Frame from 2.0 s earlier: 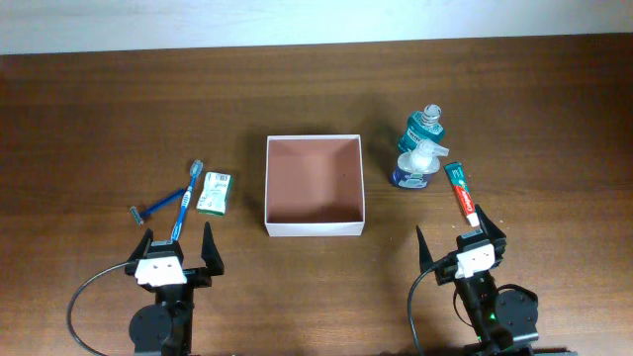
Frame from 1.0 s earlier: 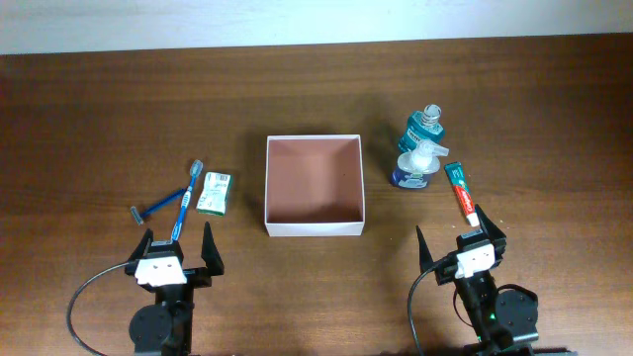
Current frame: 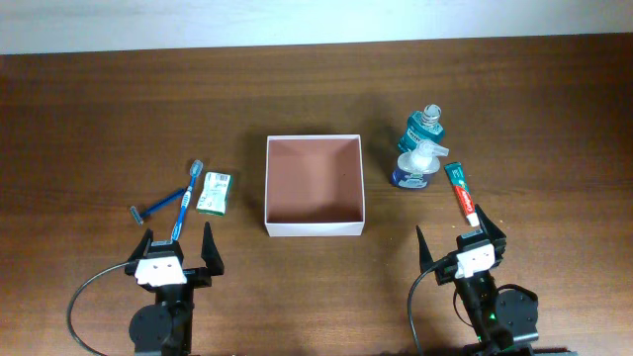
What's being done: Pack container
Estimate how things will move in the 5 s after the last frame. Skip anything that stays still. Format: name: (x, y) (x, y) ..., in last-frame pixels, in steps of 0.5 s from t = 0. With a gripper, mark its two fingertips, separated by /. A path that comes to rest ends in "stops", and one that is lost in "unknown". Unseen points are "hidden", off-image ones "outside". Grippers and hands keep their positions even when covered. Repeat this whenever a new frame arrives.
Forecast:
robot's left gripper: (153, 229)/(205, 224) (153, 229)/(205, 224) (153, 229)/(205, 224) (153, 229)/(205, 224) (153, 229)/(205, 224) (153, 229)/(205, 224) (153, 229)/(205, 224) (153, 229)/(205, 224) (172, 223)/(224, 227) (191, 224)/(242, 239) (187, 192)/(236, 201)

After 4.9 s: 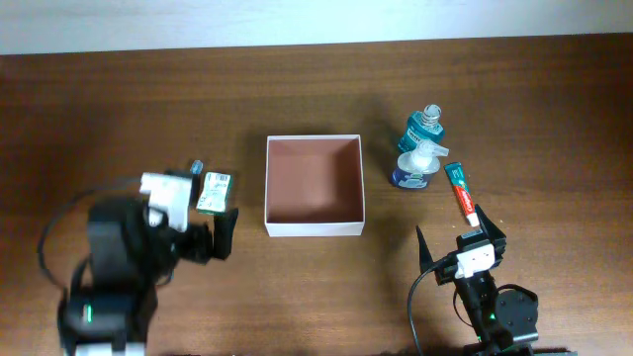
green and white soap packet: (215, 193) (215, 193) (215, 193) (215, 193) (216, 193) (217, 194) (226, 187) (248, 169) (277, 166) hidden hidden
robot's left gripper: (183, 198)/(234, 208) (193, 196)/(238, 202) (192, 187)/(236, 192) (197, 189)/(239, 194) (203, 193)/(239, 198) (211, 194)/(230, 196) (209, 189)/(228, 191) (211, 158)/(233, 160) (268, 168)/(291, 171) (288, 174)/(309, 176) (287, 182)/(308, 184)

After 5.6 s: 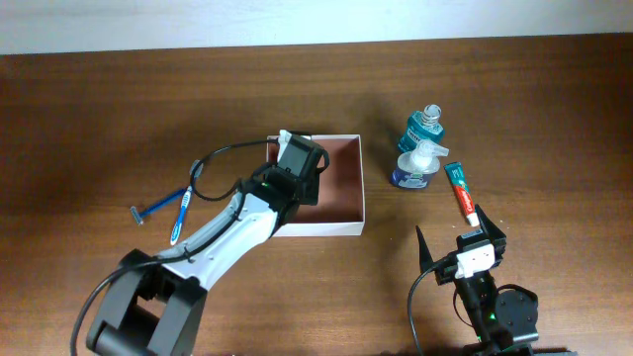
robot's left gripper: (286, 175)/(307, 177) (285, 175)/(306, 176) (283, 180)/(303, 181) (283, 180)/(303, 181) (281, 179)/(305, 181) (280, 168)/(305, 170) (225, 166)/(251, 163) (156, 175)/(188, 168) (178, 184)/(207, 186) (182, 192)/(210, 194) (183, 198)/(212, 200)

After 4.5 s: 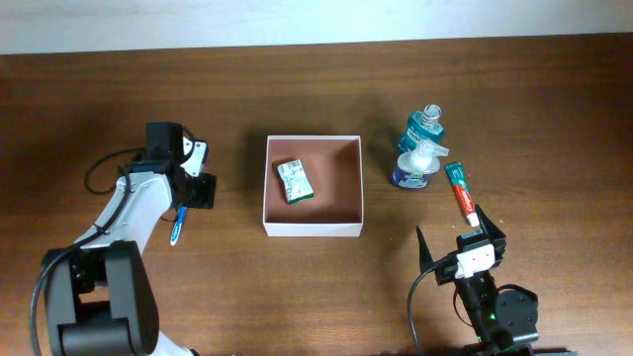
blue and white toothbrush: (186, 202) (186, 202) (186, 202) (193, 203) (203, 205) stops
robot's left gripper: (182, 192)/(210, 194) (183, 198)/(212, 200) (184, 195)/(214, 198) (196, 194)/(218, 196) (204, 202)/(223, 203) (204, 206)/(218, 207) (204, 207)/(217, 207) (201, 203)/(215, 204) (201, 204)/(208, 204) (203, 204)/(205, 205) (207, 207)/(209, 207)

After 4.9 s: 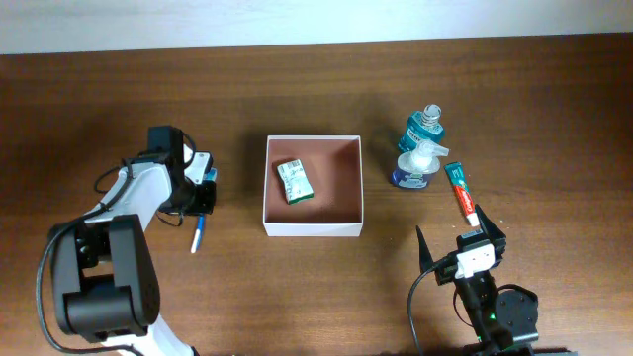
blue and white toothbrush: (203, 210) (209, 188) (228, 168) (251, 165) (274, 162) (281, 165) (281, 170) (281, 175) (280, 179) stops
robot's left gripper: (205, 208)/(207, 208) (210, 183)/(213, 183) (231, 164)/(233, 164) (262, 157)/(264, 157) (282, 159)/(285, 158) (279, 160)/(281, 160) (280, 166)/(282, 166) (281, 175)/(283, 175) stops

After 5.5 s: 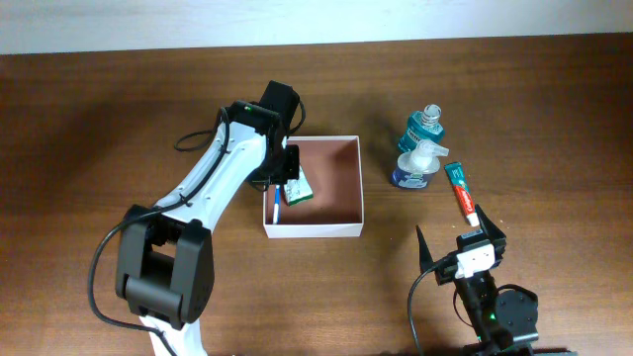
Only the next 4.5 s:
robot's left gripper: (278, 179)/(280, 179) (278, 179)/(281, 179) (276, 184)/(279, 184) (274, 184)/(283, 184) (271, 161)/(280, 160) (202, 162)/(227, 157) (143, 188)/(167, 175) (131, 243)/(144, 225) (132, 244)/(139, 225) (142, 225)/(145, 205)

